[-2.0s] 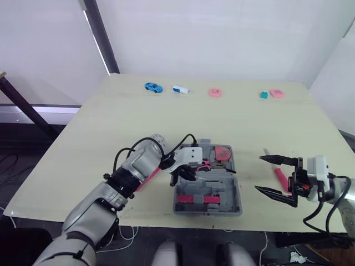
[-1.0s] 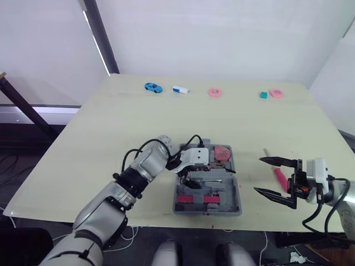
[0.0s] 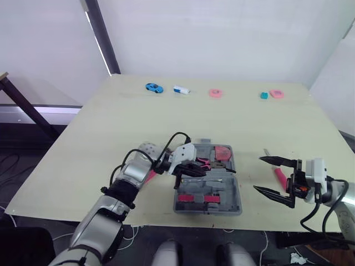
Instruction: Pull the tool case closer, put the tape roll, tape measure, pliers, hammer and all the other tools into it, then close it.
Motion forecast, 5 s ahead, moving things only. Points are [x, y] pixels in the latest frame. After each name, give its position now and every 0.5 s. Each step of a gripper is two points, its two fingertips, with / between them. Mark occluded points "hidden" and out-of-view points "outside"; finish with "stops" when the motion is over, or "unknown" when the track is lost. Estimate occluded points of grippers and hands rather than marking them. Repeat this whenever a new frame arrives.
left gripper: [205, 172]/[206, 175] [205, 177]/[205, 179] [204, 177]/[204, 180] [179, 176]/[184, 180] [147, 175]/[159, 181] [116, 174]/[134, 181] [126, 168]/[142, 177] [145, 161]/[159, 171] [165, 154]/[176, 165] [172, 156]/[173, 159] [167, 157]/[168, 159]
right gripper: [258, 158]/[253, 186] [259, 158]/[253, 186] [259, 158]/[253, 186] [278, 167]/[269, 191] [303, 179]/[288, 197] [327, 190]/[307, 203] [314, 183]/[296, 198] [291, 172]/[278, 192] [269, 161]/[259, 185] [264, 158]/[255, 183] [263, 159]/[253, 184]

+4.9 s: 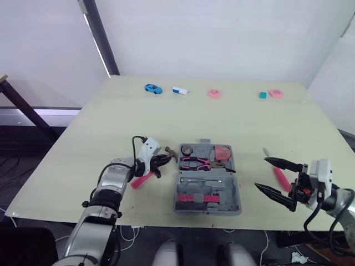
pink-handled hammer: [155, 168] [132, 171] [156, 162] [189, 170] [202, 183] [206, 184] [207, 187] stops
left gripper: [170, 157]/[171, 159] [153, 158]/[154, 161] [178, 154]/[179, 158] [212, 168]/[212, 173] [226, 188]/[226, 191] [228, 189]/[227, 193] [230, 189]/[228, 194] [227, 181]/[226, 188] [222, 169]/[222, 177] [215, 169]/[216, 176] [213, 182]/[213, 185]
right gripper: [264, 158]/[254, 183] [257, 160]/[250, 187] [255, 163]/[251, 192] [263, 167]/[256, 194] [269, 171]/[262, 198] [275, 171]/[269, 197] [278, 171]/[270, 197] [277, 171]/[269, 196] [276, 169]/[268, 196] stops

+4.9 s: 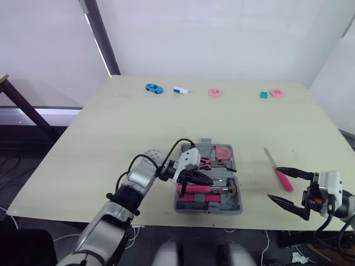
left gripper: [213, 181]/[213, 184] [215, 187]/[215, 190] [214, 187]/[214, 190] [213, 187]/[213, 190] [212, 187]/[212, 189] [211, 187]/[211, 189] [204, 174]/[204, 176] [195, 159]/[196, 161] [158, 162]/[165, 169] [117, 178]/[132, 188] [118, 178]/[133, 191]
right gripper: [275, 168]/[267, 194] [275, 169]/[267, 196] [275, 169]/[267, 196] [274, 169]/[267, 196] [274, 169]/[267, 195] [274, 169]/[267, 195] [276, 166]/[267, 191] [278, 163]/[268, 186] [300, 174]/[285, 190] [329, 193]/[310, 204] [327, 194]/[309, 203]

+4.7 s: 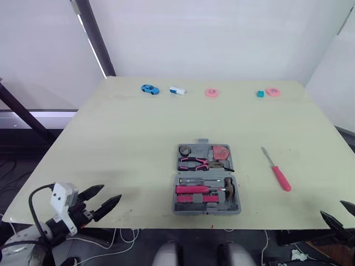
pink-handled screwdriver: [278, 171] [277, 171] [276, 170] [276, 170] [271, 172] [260, 192] [260, 191] [260, 191] [260, 191] [260, 191] [261, 188]
left gripper: [105, 185]/[122, 194] [127, 173]/[140, 189] [149, 162]/[158, 184] [171, 151]/[176, 179] [173, 152]/[177, 180] [172, 162]/[173, 193] [168, 163]/[168, 194] [167, 162]/[165, 194] [168, 165]/[164, 198] [170, 171]/[165, 206] [171, 169]/[168, 204]
right gripper: [339, 201]/[320, 211] [319, 190]/[302, 197] [299, 178]/[284, 184] [278, 167]/[266, 171] [271, 170]/[266, 172] [262, 191]/[257, 192] [270, 174]/[253, 180] [266, 166]/[258, 184] [259, 173]/[270, 197] [251, 190]/[277, 203] [257, 196]/[263, 196]

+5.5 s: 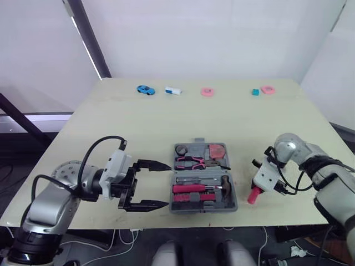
pink-handled screwdriver: [262, 181] [267, 182] [264, 185] [263, 184] [262, 183] [262, 182] [245, 187] [224, 193] [214, 200] [206, 205] [202, 205]
left gripper: [172, 168]/[169, 203] [173, 167]/[170, 202] [175, 162]/[172, 197] [175, 163]/[172, 197] [173, 164]/[170, 198] [172, 162]/[170, 195] [165, 166]/[163, 199] [156, 172]/[154, 204] [149, 178]/[146, 210] [146, 182]/[143, 216] [147, 183]/[143, 217]
right gripper: [252, 187]/[258, 192] [258, 177]/[257, 184] [258, 174]/[254, 178] [260, 165]/[249, 167] [263, 171]/[245, 175] [261, 174]/[253, 177] [244, 180]/[240, 185] [224, 187]/[222, 194] [207, 194]/[207, 204] [201, 202]/[201, 208] [196, 202]/[196, 209]

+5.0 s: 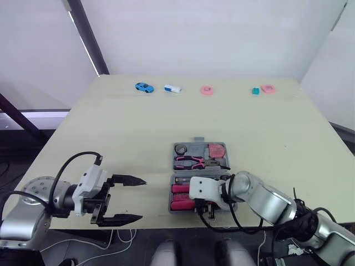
left gripper: [147, 183]/[143, 217] [148, 180]/[144, 214] [149, 178]/[145, 211] [136, 175]/[138, 202] [120, 172]/[129, 192] [105, 169]/[120, 182] [127, 169]/[136, 178] [149, 169]/[152, 174] [165, 170]/[165, 172] [168, 171]/[168, 173] [176, 172]/[176, 173]
right gripper: [196, 202]/[196, 209] [196, 202]/[196, 207] [195, 202]/[195, 205] [228, 196]/[223, 201] [269, 190]/[257, 197] [310, 183]/[292, 193] [280, 178]/[269, 186] [251, 174]/[247, 178] [230, 172]/[230, 175] [226, 171]/[226, 173] [225, 172]/[225, 173]

